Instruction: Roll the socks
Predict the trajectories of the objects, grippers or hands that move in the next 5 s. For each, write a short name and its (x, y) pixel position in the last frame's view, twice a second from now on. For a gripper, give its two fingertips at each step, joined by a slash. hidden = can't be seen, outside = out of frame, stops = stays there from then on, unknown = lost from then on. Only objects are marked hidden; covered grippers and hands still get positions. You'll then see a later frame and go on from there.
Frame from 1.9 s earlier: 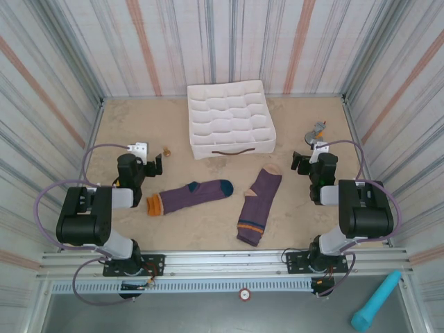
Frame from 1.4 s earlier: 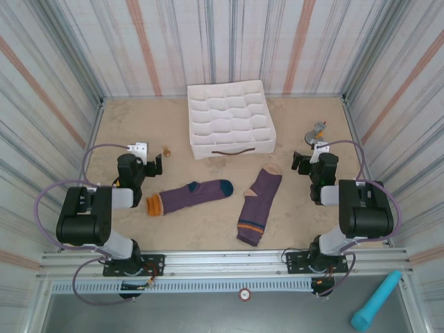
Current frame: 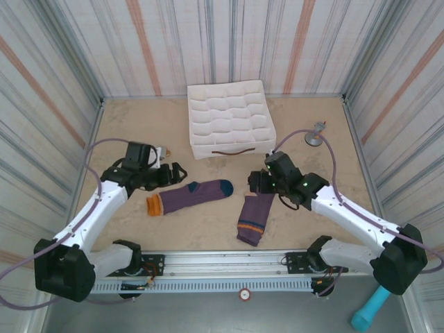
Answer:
purple sock with beige toe: (259, 203) (259, 203) (253, 197) (247, 191) (246, 189) (247, 188) (248, 188) (248, 188) (249, 187) (251, 185) (255, 182)
robot's left gripper: (166, 180)/(186, 175) (197, 202)/(216, 197) (205, 210)/(221, 204) (202, 215)/(217, 209) (214, 215)/(224, 210) (221, 214)/(222, 214) (224, 214)/(225, 213) (225, 217)/(225, 216) (225, 217)/(226, 216) (225, 215)/(228, 213) (216, 211)/(227, 204)
robot's right gripper: (250, 179)/(274, 179) (254, 215)/(278, 218) (236, 209)/(259, 214) (227, 201)/(250, 204) (242, 208)/(262, 204) (234, 228)/(248, 216) (222, 229)/(230, 217) (227, 225)/(232, 217) (230, 221)/(233, 217) (232, 218)/(233, 216) (236, 212)/(236, 212)

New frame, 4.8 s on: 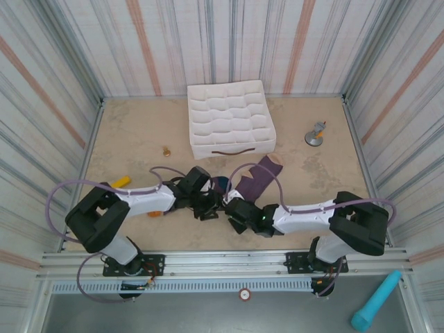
robot's left gripper: (218, 216)/(229, 209) (218, 208)/(228, 203) (221, 206)/(229, 202) (225, 201)/(233, 197) (229, 197)/(233, 196) (229, 197)/(231, 197) (227, 196)/(229, 195) (227, 198)/(228, 197) (227, 198)/(229, 198) (220, 196)/(234, 189) (217, 193)/(230, 185)
robot's right gripper: (235, 213)/(236, 213) (237, 209)/(238, 208) (241, 204)/(241, 204) (237, 203)/(238, 203) (235, 201)/(236, 202) (241, 195)/(247, 199) (238, 206)/(250, 200) (228, 214)/(237, 203) (232, 207)/(235, 203) (233, 204)/(234, 202) (226, 205)/(227, 204)

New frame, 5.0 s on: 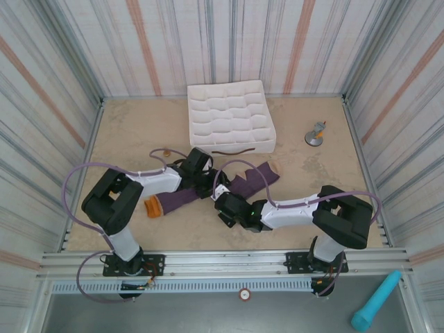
purple sock with beige toe: (252, 180) (255, 178) (257, 178) (260, 178) (260, 178) (260, 178) (261, 178) (261, 178) (257, 179) (253, 180) (253, 180)
robot's left gripper: (217, 193)/(230, 185) (216, 194)/(228, 184) (213, 197)/(224, 187) (214, 196)/(225, 186) (221, 191)/(232, 184) (224, 194)/(234, 188) (232, 189)/(240, 185) (234, 187)/(235, 187) (226, 188)/(227, 188) stops
robot's right gripper: (226, 205)/(227, 204) (231, 203)/(233, 202) (235, 201)/(237, 200) (238, 200)/(239, 199) (244, 197)/(245, 198) (244, 196)/(245, 196) (244, 194)/(245, 195) (244, 192)/(250, 194) (236, 206)/(249, 197) (227, 209)/(236, 197) (230, 203)/(235, 195)

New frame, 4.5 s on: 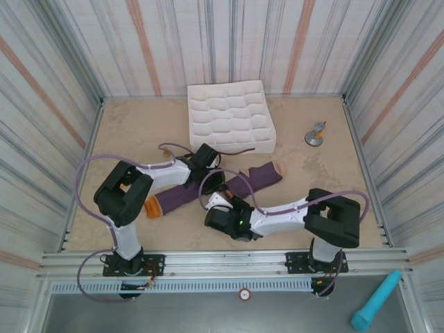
purple sock with beige toe: (253, 180) (253, 180) (252, 180) (251, 181) (249, 187) (262, 182) (265, 184) (270, 190) (272, 191) stops
robot's left gripper: (225, 189)/(227, 189) (225, 190)/(226, 189) (222, 191)/(231, 187) (222, 182)/(236, 175) (219, 181)/(232, 174) (213, 184)/(226, 177) (214, 183)/(227, 176) (220, 184)/(232, 178) (228, 189)/(240, 185) (241, 189)/(252, 186) (248, 188)/(255, 186)
robot's right gripper: (227, 209)/(236, 197) (230, 203)/(235, 195) (238, 198)/(238, 198) (231, 198)/(231, 198) (224, 202)/(225, 201) (241, 192)/(242, 192) (245, 193)/(245, 193) (250, 197)/(250, 198) (253, 200)/(253, 200) (256, 201)/(257, 201) (256, 200)/(257, 200)

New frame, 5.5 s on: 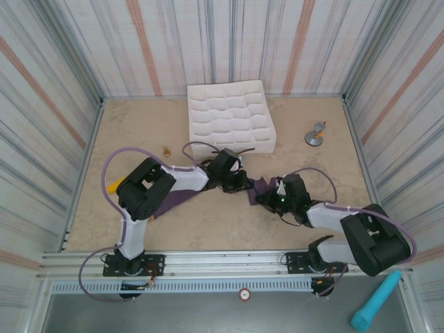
purple sock with beige toe: (273, 191) (256, 184) (250, 182) (249, 182) (249, 181) (247, 180) (254, 173) (257, 171) (259, 172) stops
robot's left gripper: (250, 187)/(252, 186) (227, 182)/(229, 181) (224, 186)/(226, 184) (224, 186)/(226, 185) (225, 187)/(226, 185) (219, 187)/(232, 177) (219, 186)/(230, 176) (220, 184)/(231, 174) (221, 184)/(231, 175) (230, 176)/(241, 169) (234, 178)/(243, 173)
robot's right gripper: (256, 199)/(258, 200) (251, 194)/(263, 194) (230, 204)/(242, 193) (229, 202)/(237, 192) (232, 196)/(234, 194) (232, 194)/(233, 193) (240, 188)/(241, 187) (243, 184)/(245, 184) (246, 183)/(247, 184) stops

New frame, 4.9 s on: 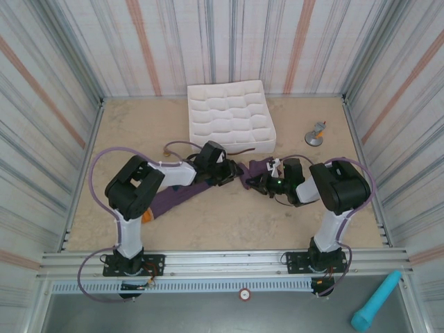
purple sock with beige toe: (262, 171) (262, 171) (255, 176) (250, 179) (249, 180) (249, 179) (247, 176) (247, 175) (251, 173) (254, 171) (258, 170)
robot's left gripper: (234, 179)/(243, 173) (240, 174)/(243, 172) (235, 179)/(236, 178) (229, 184)/(230, 183) (229, 185)/(230, 184) (228, 185)/(230, 184) (221, 185)/(234, 177) (221, 179)/(233, 170) stops
robot's right gripper: (247, 183)/(248, 184) (248, 183)/(248, 184) (248, 188)/(257, 193) (239, 201)/(253, 193) (228, 202)/(237, 191) (235, 194)/(238, 191) (237, 192)/(238, 191) (229, 191)/(231, 190) (240, 185)/(241, 184) (241, 182)/(242, 182) (245, 180)/(246, 180)

